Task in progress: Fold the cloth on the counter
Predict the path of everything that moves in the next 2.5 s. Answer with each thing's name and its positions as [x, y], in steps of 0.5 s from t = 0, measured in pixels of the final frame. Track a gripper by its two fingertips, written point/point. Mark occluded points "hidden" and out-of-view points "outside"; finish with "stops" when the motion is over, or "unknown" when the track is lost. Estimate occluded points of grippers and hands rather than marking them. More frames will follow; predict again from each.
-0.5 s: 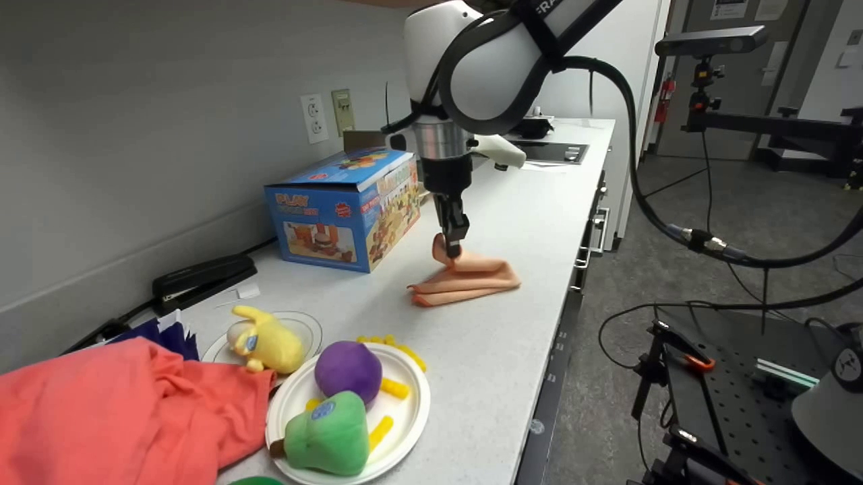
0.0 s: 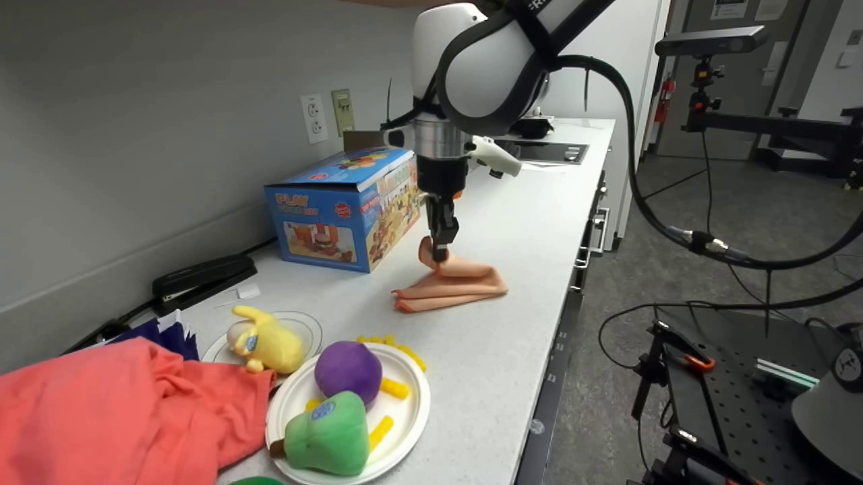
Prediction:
gripper: [439, 258]/[439, 258] [428, 252]/[433, 260] [422, 239]/[436, 262] [422, 239]/[438, 265] [403, 236]/[422, 265] [406, 234]/[425, 263]

